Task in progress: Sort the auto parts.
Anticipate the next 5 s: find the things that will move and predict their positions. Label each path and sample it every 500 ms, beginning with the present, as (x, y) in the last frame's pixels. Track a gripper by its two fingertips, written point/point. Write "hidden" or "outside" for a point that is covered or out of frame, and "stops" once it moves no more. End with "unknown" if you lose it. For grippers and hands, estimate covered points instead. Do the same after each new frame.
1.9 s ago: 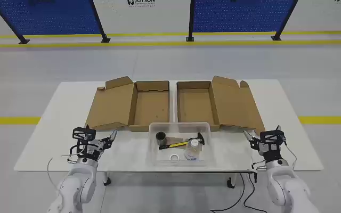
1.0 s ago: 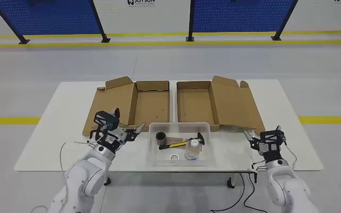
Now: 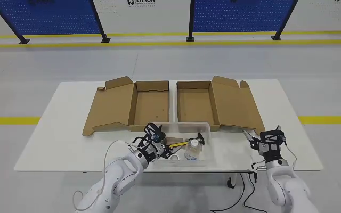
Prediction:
clear water bottle: (193, 150) (193, 150) (193, 150) (193, 150) (196, 150) (199, 149) (202, 149) (205, 149) (206, 149) (207, 149) (209, 148)
robot's left gripper: (159, 125)/(182, 148) (168, 124)/(190, 149) (185, 130)/(204, 156) (190, 133)/(209, 157) (192, 136)/(209, 159) (198, 140)/(207, 152) (197, 137)/(210, 155) (198, 133)/(215, 159) (203, 133)/(219, 159) (206, 135)/(219, 158) (210, 139)/(218, 154)

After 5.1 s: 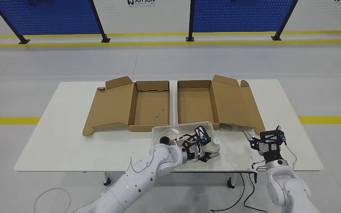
clear water bottle: (210, 148) (210, 147) (202, 144) (195, 144) (191, 143) (175, 125) (156, 111) (151, 110) (150, 108) (145, 106) (142, 105)
robot's left gripper: (209, 139)/(218, 154) (209, 138)/(218, 153) (202, 133)/(211, 148) (192, 129)/(203, 145) (193, 134)/(204, 152) (169, 110)/(184, 123) (146, 101)/(163, 108) (142, 102)/(159, 107) (142, 97)/(158, 101) (134, 96)/(150, 98) (133, 99)/(148, 100)

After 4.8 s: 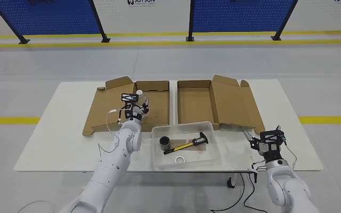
robot's left gripper: (133, 98)/(148, 99) (129, 101)/(151, 103) (126, 98)/(153, 101) (140, 100)/(169, 112) (162, 121)/(182, 144) (163, 128)/(180, 152) (162, 123)/(179, 147) (165, 131)/(172, 142) (161, 130)/(167, 140) (163, 134)/(168, 141) (168, 136)/(172, 142)

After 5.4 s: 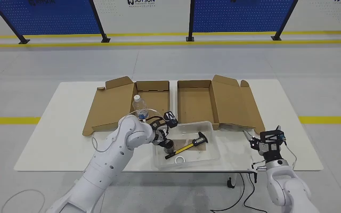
dark metal cylinder: (169, 146) (169, 146) (169, 145) (172, 140) (179, 132) (173, 122) (160, 112) (158, 115) (154, 117) (152, 118) (151, 118)
robot's left gripper: (165, 135)/(169, 142) (165, 137)/(169, 145) (168, 140)/(169, 141) (169, 134)/(170, 135) (175, 125)/(176, 126) (167, 114)/(169, 116) (157, 107)/(158, 108) (155, 110)/(156, 111) (152, 113)/(153, 114) (149, 113)/(150, 114) (147, 113)/(150, 116)

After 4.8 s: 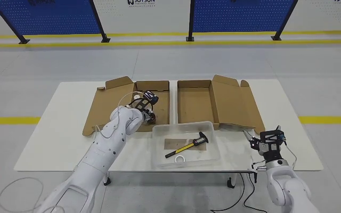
robot's left gripper: (148, 113)/(149, 114) (148, 111)/(153, 116) (158, 111)/(168, 121) (179, 131)/(185, 145) (184, 142)/(187, 154) (181, 148)/(184, 156) (182, 152)/(183, 159) (181, 153)/(182, 160) (179, 152)/(180, 160) stops

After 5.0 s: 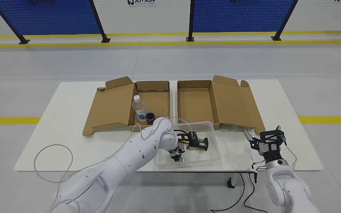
white ring: (180, 159) (180, 155) (182, 148) (185, 143) (188, 145) (179, 131) (170, 117) hidden hidden hidden hidden
robot's left gripper: (177, 153)/(179, 160) (179, 151)/(179, 152) (182, 144)/(182, 145) (183, 139)/(183, 139) (189, 144)/(189, 144) (182, 136)/(183, 137) (167, 113)/(168, 114) (157, 112)/(158, 112) (161, 112)/(162, 113) (161, 112)/(161, 112) (159, 110)/(161, 112)

